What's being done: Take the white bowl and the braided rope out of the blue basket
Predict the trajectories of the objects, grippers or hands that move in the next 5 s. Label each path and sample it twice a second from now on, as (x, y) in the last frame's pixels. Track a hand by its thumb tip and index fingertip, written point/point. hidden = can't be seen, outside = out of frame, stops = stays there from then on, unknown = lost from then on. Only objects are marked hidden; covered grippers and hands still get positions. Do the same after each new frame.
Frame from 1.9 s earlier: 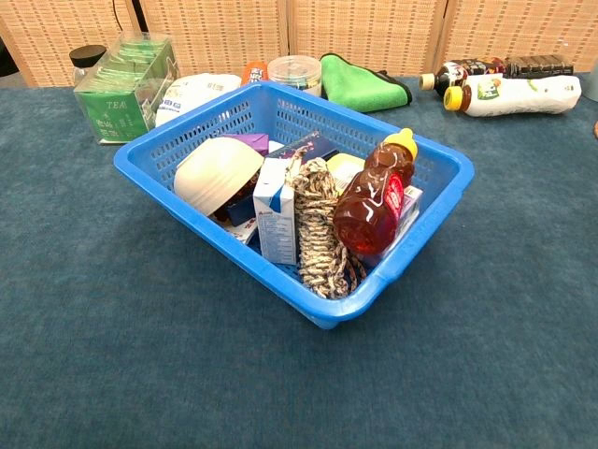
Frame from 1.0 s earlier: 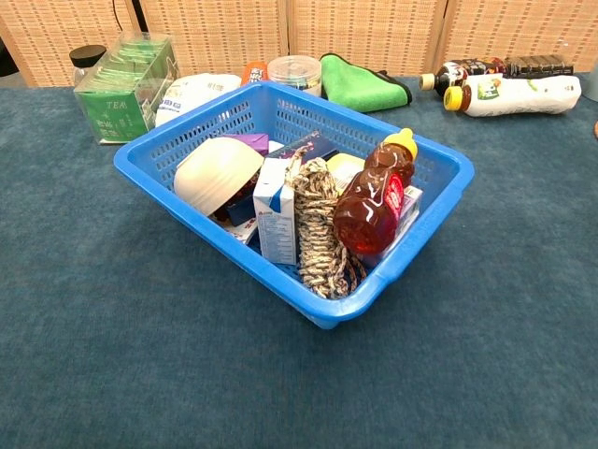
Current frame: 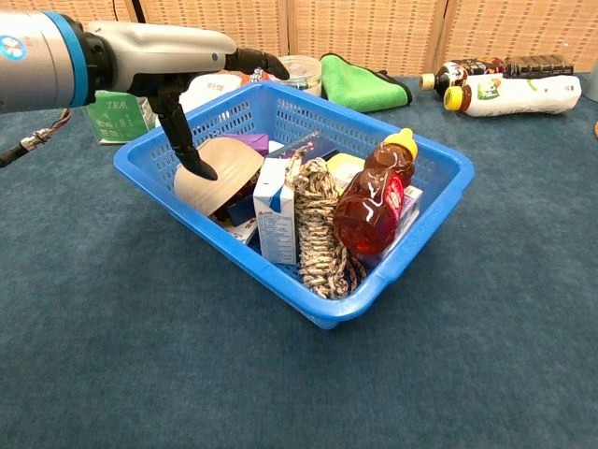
white bowl: (217, 175) (217, 175) (217, 175) (217, 175) (216, 174) (218, 119) (121, 52) (45, 123) (79, 154) (108, 177) (121, 182)
five-fingered robot hand: (215, 177)/(287, 77) (205, 189)/(274, 98) (203, 201)/(268, 114) (204, 205)/(262, 124) (204, 205)/(253, 142) (206, 150)/(257, 81) (113, 84)/(163, 12) (41, 146)/(81, 92) (65, 146)/(103, 77) (108, 145)/(160, 54) (195, 167)/(269, 60)

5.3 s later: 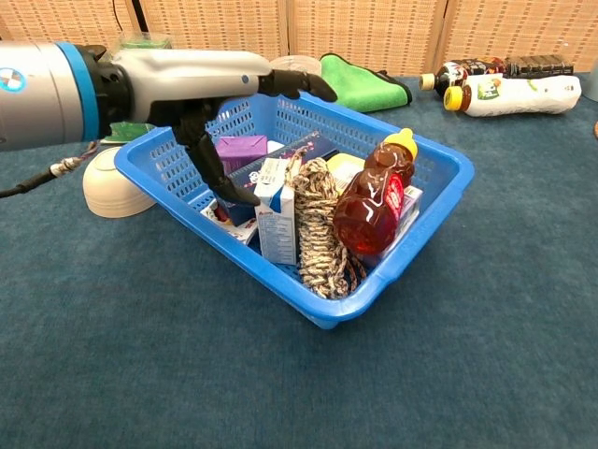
braided rope bundle: (321, 229) (321, 229) (321, 229) (321, 229) (322, 211) (309, 155) (235, 72) (146, 60) (116, 117) (90, 124) (86, 119)
five-fingered robot hand: (258, 202)/(335, 99) (299, 218)/(363, 122) (310, 217)/(356, 150) (311, 207)/(335, 172) (317, 182)/(331, 153) (302, 120)/(314, 86) (272, 56)/(281, 19) outside outside outside outside

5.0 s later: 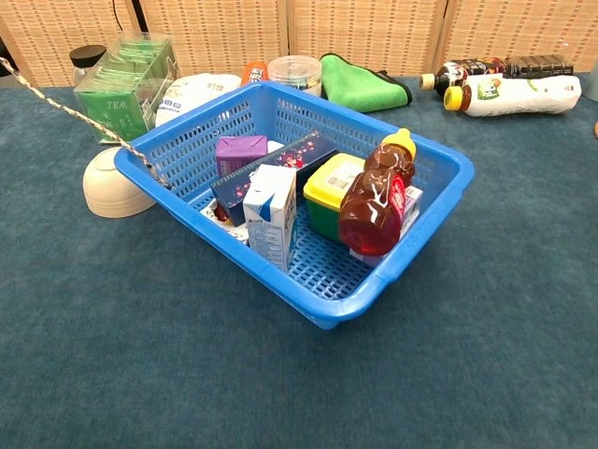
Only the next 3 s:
braided rope bundle: (86, 119) (58, 98) hidden (108, 92) (72, 153) (57, 167) (50, 165)

